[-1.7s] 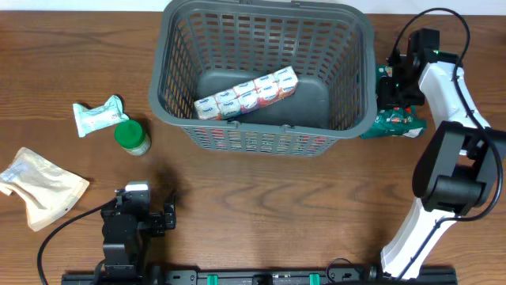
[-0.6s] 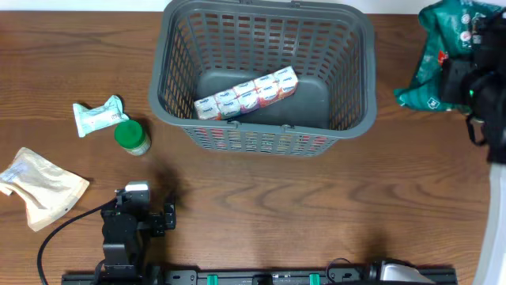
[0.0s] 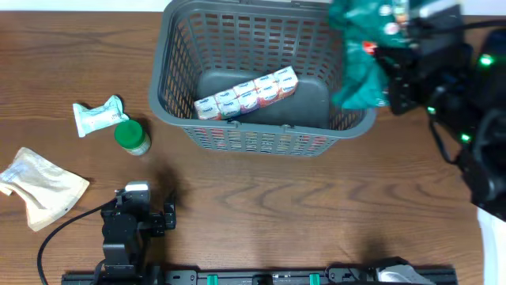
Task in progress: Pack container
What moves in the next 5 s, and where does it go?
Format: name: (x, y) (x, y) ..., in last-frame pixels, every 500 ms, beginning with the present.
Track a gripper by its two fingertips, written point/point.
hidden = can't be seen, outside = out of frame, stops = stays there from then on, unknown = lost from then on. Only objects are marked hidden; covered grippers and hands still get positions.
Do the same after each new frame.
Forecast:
dark green coffee bag: (376, 49) (354, 57) (332, 65) (310, 73) (308, 81) (301, 95) stops
robot's left gripper: (123, 194)/(165, 193) (123, 194)/(165, 193) (123, 194)/(165, 193) (123, 194)/(165, 193) (123, 194)/(165, 193) (123, 194)/(165, 193) (123, 194)/(165, 193) (123, 194)/(165, 193) (123, 194)/(165, 193) (120, 184)/(162, 182) (80, 169)/(131, 159)
robot's right gripper: (382, 45)/(383, 44) (294, 55)/(295, 54) (306, 53)/(307, 53) (307, 75)/(309, 75) (305, 82)/(306, 82) (283, 77)/(327, 74) (349, 31)/(402, 40) (447, 34)/(502, 59) stops

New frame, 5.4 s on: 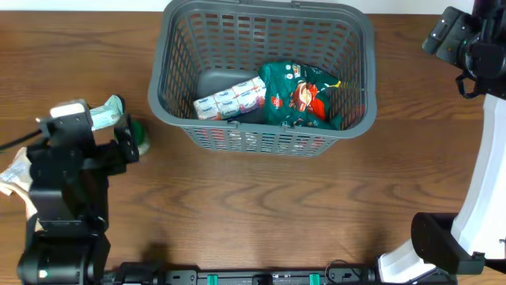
robot's left gripper: (56, 125)/(115, 115) (52, 120)/(112, 117) (21, 122)/(74, 102) (37, 112)/(68, 77) (65, 126)/(77, 85) (103, 134)/(110, 99) (98, 134)/(104, 100) (104, 142)/(111, 110) (98, 140)/(106, 109) (99, 140)/(106, 114) (104, 125)/(105, 124)

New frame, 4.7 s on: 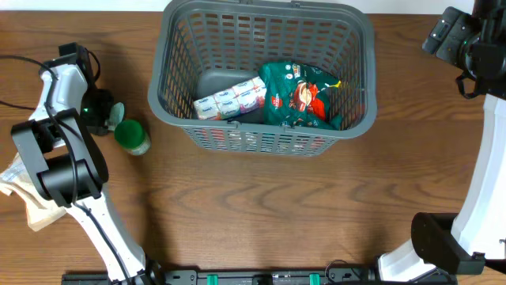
mint wipes packet: (100, 116) (100, 114) (89, 92) (128, 47) (178, 15) (225, 38) (225, 82) (243, 67) stops
robot's left gripper: (102, 133)/(106, 117) (105, 124)/(105, 123) (93, 94)/(93, 93) (81, 15)/(81, 15) (181, 4)/(182, 4) (223, 45)/(224, 45) (204, 51)/(241, 47) (198, 43)/(238, 39) (91, 42)/(141, 19) (3, 166)/(42, 123) outside/(12, 149)

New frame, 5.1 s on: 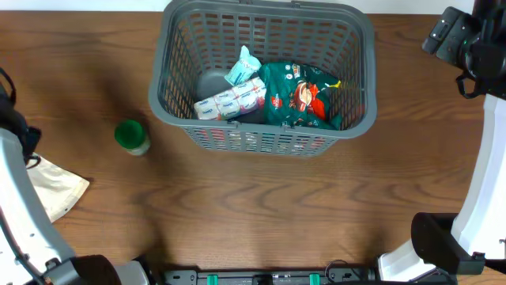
beige pouch: (43, 187) (43, 187) (43, 187) (43, 187) (44, 186) (49, 180) (53, 174) (35, 140) (69, 77) (175, 48) (241, 56)
robot's left gripper: outside/(16, 156) (10, 216)/(38, 178) outside/(23, 176) (10, 214)/(36, 178) (18, 211)/(44, 178) (29, 198)/(44, 177) (45, 182)/(46, 181) (20, 138)/(20, 137) (39, 33)/(41, 32) (181, 16)/(182, 16) (252, 43)/(252, 43)

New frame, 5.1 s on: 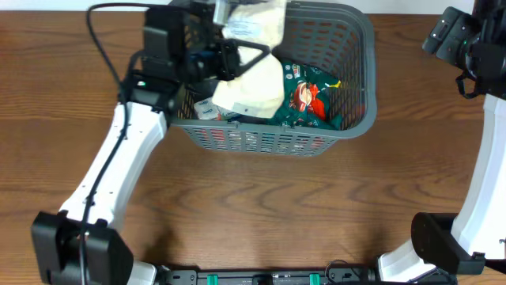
beige pouch: (251, 58) (240, 76) (237, 77) (233, 79) stops
robot's left gripper: (259, 49)/(260, 49) (253, 56)/(278, 57) (252, 37)/(279, 40) (163, 42)/(204, 33) (58, 88)/(110, 69) (67, 111)/(116, 95) (79, 113)/(123, 98) (108, 139)/(145, 122) (109, 141)/(144, 123) (114, 141)/(148, 125) (114, 138)/(147, 122)

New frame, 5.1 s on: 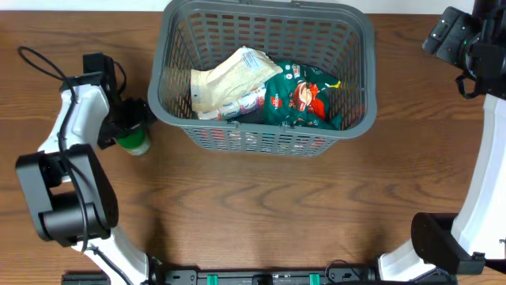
jar with green lid: (132, 137) (132, 137) (135, 135) (135, 135) (134, 133) (113, 100) (102, 56) (150, 44) (231, 59) (241, 77) (233, 86)
robot's left gripper: (115, 140)/(148, 123) (117, 143)/(150, 126) (124, 137)/(141, 128) (124, 137)/(141, 128) (122, 134)/(139, 125) (100, 106)/(119, 95) (64, 49)/(88, 38) (153, 26)/(177, 27) (227, 46)/(247, 51) (223, 71)/(243, 75) (220, 75)/(240, 79)

